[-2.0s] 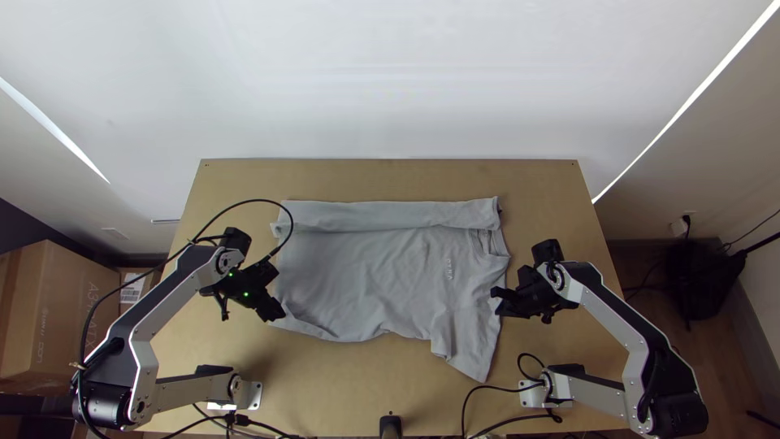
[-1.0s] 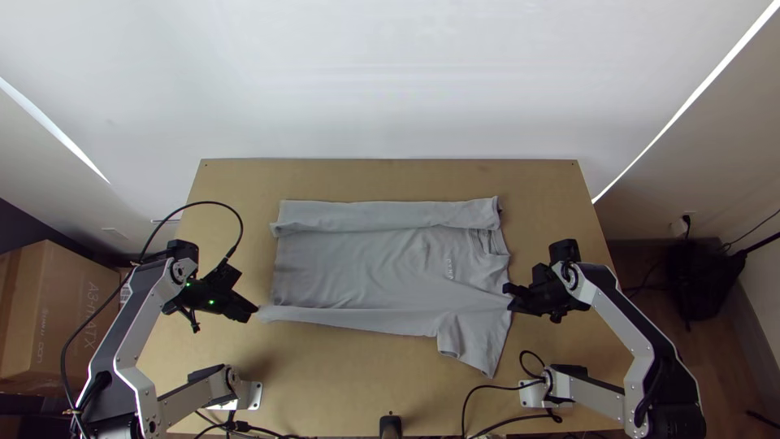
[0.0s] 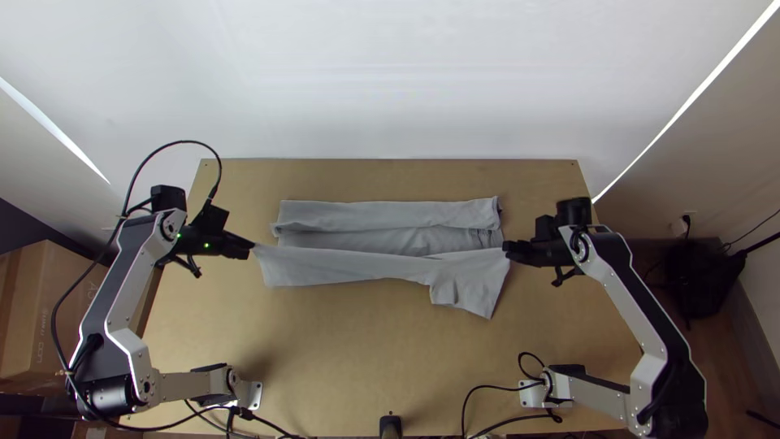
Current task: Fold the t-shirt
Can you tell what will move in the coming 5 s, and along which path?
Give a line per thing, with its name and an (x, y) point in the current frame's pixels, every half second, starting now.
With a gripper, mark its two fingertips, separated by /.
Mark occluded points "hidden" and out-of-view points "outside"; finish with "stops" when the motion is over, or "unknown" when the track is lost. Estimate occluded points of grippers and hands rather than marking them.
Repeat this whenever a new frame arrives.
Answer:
grey t-shirt: (390, 246) (389, 237) (390, 230) (390, 229) (390, 229) (390, 229) (391, 229) (325, 235) (327, 227) (363, 224) (370, 226)
robot's left gripper: (255, 246)/(258, 248) (259, 208)/(282, 216) (278, 196)/(278, 196) (260, 204)/(280, 205) (256, 227)/(273, 224) (280, 229)/(297, 228) (292, 225)/(312, 224) (223, 239)/(243, 233) (245, 204)/(268, 205) (320, 195)/(344, 198) (365, 194)/(390, 200)
robot's right gripper: (491, 251)/(520, 258) (481, 210)/(509, 216) (475, 196)/(501, 203) (488, 194)/(514, 204) (496, 182)/(517, 201) (498, 185)/(519, 204) (499, 185)/(520, 204) (497, 191)/(518, 210) (490, 200)/(511, 218) (502, 204)/(522, 223) (502, 214)/(523, 233)

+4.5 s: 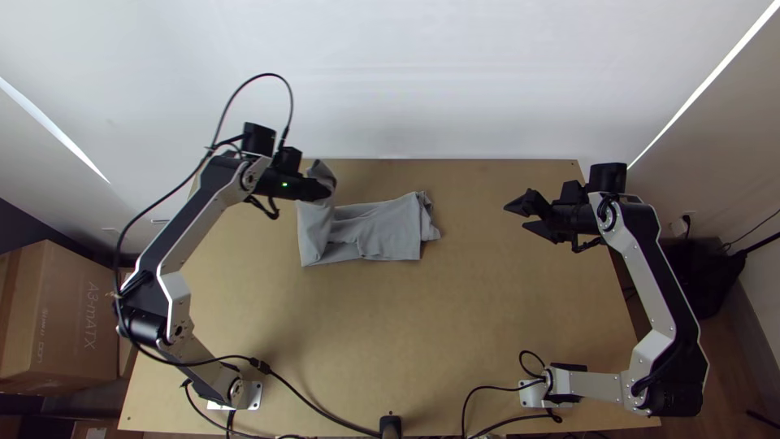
grey t-shirt: (363, 224) (370, 226) (376, 227) stops
robot's left gripper: (320, 195)/(344, 198) (365, 194)/(390, 200) (418, 202)/(442, 214) (338, 143)/(368, 150) (251, 148)/(284, 148) (220, 160)/(254, 157) (225, 158)/(259, 156) (229, 162)/(263, 159) (223, 160)/(258, 158) (219, 158)/(254, 155) (212, 158)/(247, 154)
robot's right gripper: (502, 204)/(522, 223) (502, 214)/(523, 233) (489, 233)/(512, 249) (443, 215)/(471, 223) (384, 202)/(412, 203) (363, 216)/(390, 213) (402, 234)/(430, 234) (431, 226)/(458, 230) (414, 204)/(441, 208) (422, 246)/(451, 246) (421, 205)/(443, 214)

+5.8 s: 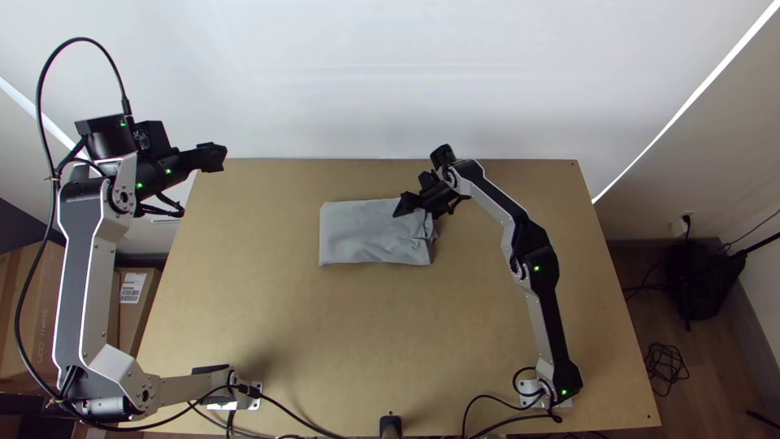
grey t-shirt: (377, 232) (407, 222) (471, 210) (521, 194) (548, 191) stops
robot's left gripper: (198, 156)/(234, 150) (191, 156)/(228, 150) (192, 156)/(228, 150) (192, 154)/(229, 149) (188, 154)/(226, 149) (186, 156)/(224, 151) (144, 152)/(188, 145) (81, 186)/(136, 178) (116, 248)/(165, 242) (170, 256)/(209, 251) (214, 267)/(248, 265)
robot's right gripper: (389, 216)/(410, 221) (432, 198)/(453, 207) (486, 212)/(508, 221) (546, 178)/(563, 197) (575, 182)/(591, 204) (617, 168)/(637, 192) (582, 164)/(608, 183) (663, 151)/(710, 174) (729, 279)/outside (661, 259)/(715, 274) (610, 256)/(649, 272)

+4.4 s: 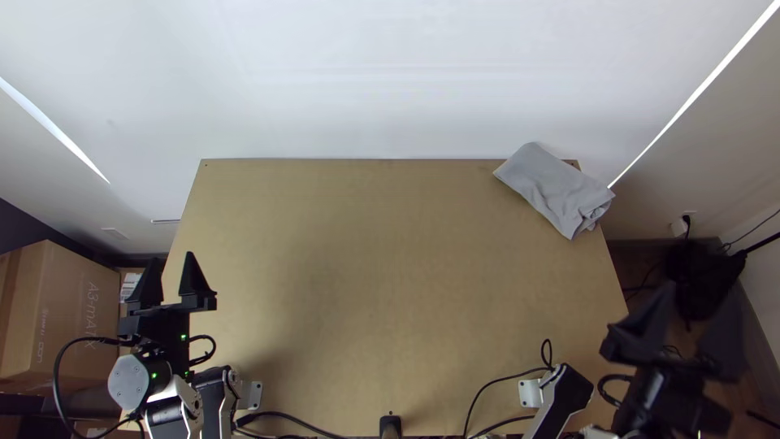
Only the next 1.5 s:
robot's left gripper: (162, 255)/(201, 250) (206, 264)/(240, 262) (221, 267)/(254, 267) (220, 267)/(253, 266)
robot's right gripper: (675, 275)/(742, 290) (622, 254)/(661, 271) (566, 262)/(602, 273) (565, 262)/(601, 273)

